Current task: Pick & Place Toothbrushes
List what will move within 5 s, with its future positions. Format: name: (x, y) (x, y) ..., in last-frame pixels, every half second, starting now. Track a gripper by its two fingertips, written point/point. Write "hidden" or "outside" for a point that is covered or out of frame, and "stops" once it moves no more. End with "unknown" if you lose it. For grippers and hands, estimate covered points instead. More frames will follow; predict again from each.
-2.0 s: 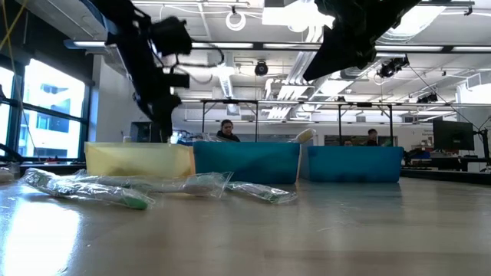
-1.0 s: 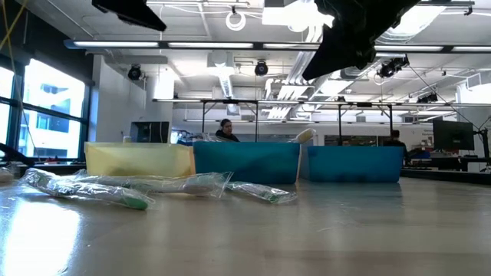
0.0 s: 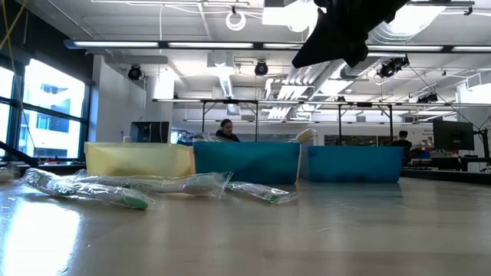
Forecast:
robot's left gripper: outside outside outside outside (98, 13)/(83, 17) (87, 25)/(71, 29) stops
robot's right gripper: (294, 64)/(295, 64) (293, 62)/(293, 63) (284, 50)/(285, 50) (281, 54)/(281, 54) (273, 43)/(273, 44) (266, 14)/(266, 14) outside outside (220, 31)/(220, 31) (184, 19)/(185, 20) (184, 4)/(184, 5)

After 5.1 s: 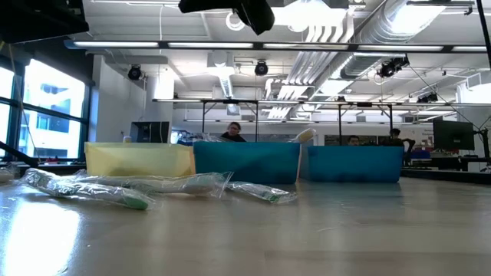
wrapped toothbrush with dark green accents: (253, 191) (253, 191) (253, 191) (253, 191) (253, 191) (253, 191) (253, 191) (246, 152) (238, 101) (235, 66) (244, 79)
robot's right gripper: (186, 6)/(186, 7) (226, 55)/(226, 55) (216, 77)/(217, 77) (210, 108)/(226, 118) (217, 145)/(235, 152) (223, 169)/(241, 173) (228, 188)/(241, 191) (237, 180)/(238, 180) (221, 89)/(221, 90) (226, 49)/(226, 50) (236, 67)/(236, 67)

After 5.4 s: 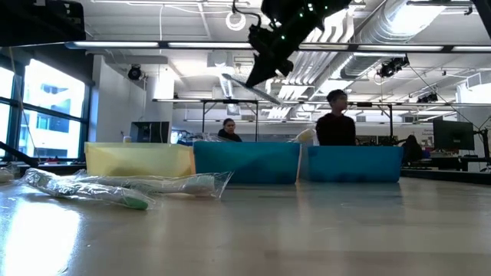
robot's left gripper: (85, 37)/(67, 38) (86, 38)/(68, 39) (86, 39)/(68, 40) (86, 39)/(68, 41) (85, 41)/(67, 43) (87, 35)/(69, 35) (89, 25)/(72, 23) (87, 17)/(69, 11) outside stops
robot's right gripper: (249, 82)/(249, 82) (254, 116)/(254, 116) (253, 142)/(253, 142) (252, 145)/(253, 144) (252, 125)/(254, 125) (240, 67)/(242, 69) (220, 25)/(222, 29) outside outside outside (172, 65)/(184, 77)

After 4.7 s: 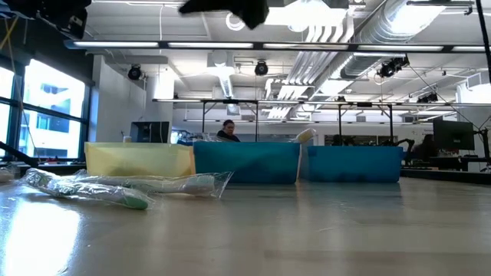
wrapped white and green toothbrush: (150, 185) (150, 185) (150, 185) (150, 185) (152, 184) (154, 183) (159, 118) (189, 59) (224, 55) (239, 91) (253, 131)
robot's left gripper: outside (91, 2)/outside (90, 7)/outside (90, 8)/outside (90, 8)/outside (90, 8)/outside (90, 7)/outside (90, 9)/outside (91, 9)/outside (100, 16)/(87, 5) (105, 19)/(94, 9)
robot's right gripper: outside/(187, 4) (163, 98)/(177, 110) (169, 153)/(184, 157) (174, 187)/(188, 185) (181, 187)/(187, 186) (184, 187)/(185, 187) (193, 131)/(193, 131) (221, 47)/(222, 47) (243, 55)/(243, 56) (262, 89)/(262, 89) (267, 131)/(267, 131)

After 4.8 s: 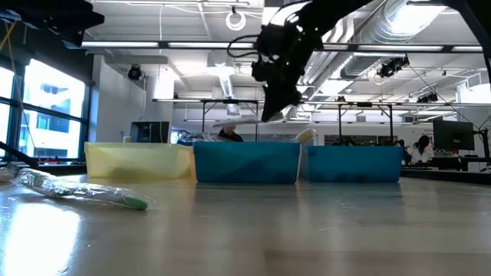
wrapped white and green toothbrush: (249, 120) (258, 144) (261, 150) hidden hidden hidden hidden hidden hidden hidden hidden
robot's left gripper: (105, 19)/(94, 9) (105, 20)/(95, 10) (112, 49)/(107, 43) (113, 51)/(108, 46) (111, 51)/(106, 45) (107, 48)/(98, 41) (102, 43)/(91, 35) (111, 41)/(96, 34) (75, 80)/(45, 76) (55, 117)/(18, 113) (63, 143)/(30, 137)
robot's right gripper: (267, 115)/(267, 115) (269, 147)/(269, 147) (269, 151)/(269, 151) (265, 150)/(267, 150) (260, 114)/(264, 116) (249, 69)/(249, 69) (240, 50)/(240, 50) (246, 44)/(246, 44) (261, 46)/(261, 46) (279, 18)/(279, 18) (302, 17)/(302, 17)

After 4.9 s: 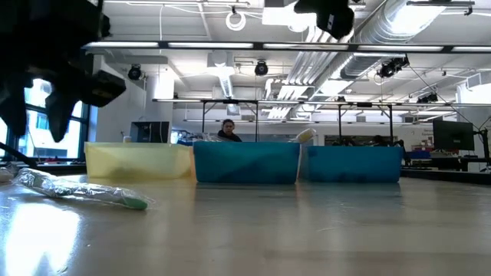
wrapped toothbrush with green handle tip: (81, 190) (81, 190) (79, 191) (84, 189) (83, 187) (94, 171) (170, 122) (229, 81) (250, 73) (256, 109) (251, 137)
robot's left gripper: (56, 137)/(21, 132) (70, 154)/(37, 149) (53, 193)/(16, 191) (58, 199)/(28, 198) (36, 199)/(33, 199) (43, 175)/(43, 175) (122, 130)/(121, 130) (209, 80)/(209, 80) (225, 80)/(225, 80) (246, 105)/(246, 105) (238, 142)/(238, 142)
robot's right gripper: (296, 10)/(296, 10) (309, 34)/(309, 34) (307, 35)/(307, 36) (307, 35)/(307, 36) (308, 37)/(308, 37) (310, 34)/(310, 35) (325, 29)/(325, 30) outside (347, 2)/(347, 2) (342, 10)/(342, 10) (343, 12)/(343, 12)

